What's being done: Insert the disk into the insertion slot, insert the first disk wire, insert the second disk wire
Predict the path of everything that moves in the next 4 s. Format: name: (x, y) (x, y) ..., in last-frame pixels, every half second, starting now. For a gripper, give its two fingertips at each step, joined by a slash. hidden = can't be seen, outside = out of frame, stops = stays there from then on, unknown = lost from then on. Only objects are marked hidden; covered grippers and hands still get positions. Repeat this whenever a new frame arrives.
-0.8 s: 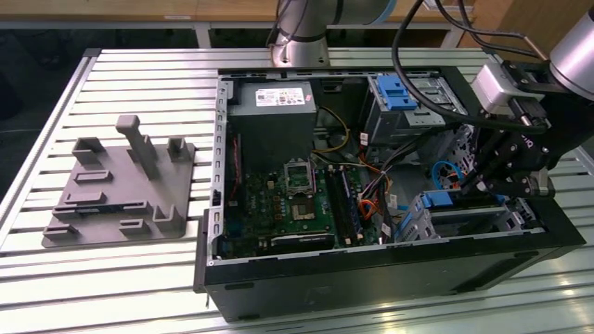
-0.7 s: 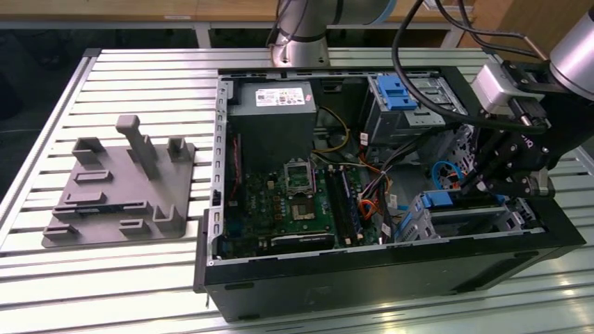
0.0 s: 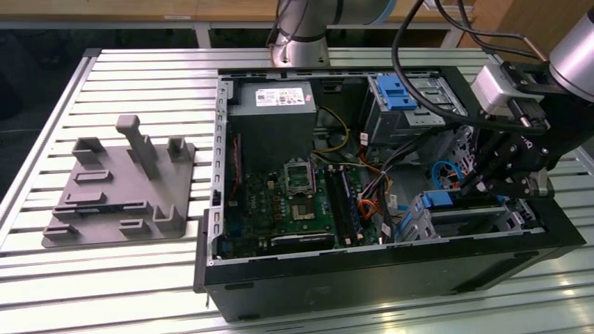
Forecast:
gripper: (466, 194)/(468, 197) (466, 194)/(468, 198) (466, 193)/(468, 200) (465, 185)/(473, 203) (471, 171)/(482, 196) (479, 159)/(491, 184) (489, 149)/(498, 165) (503, 141)/(504, 143) (504, 140)/(504, 140)

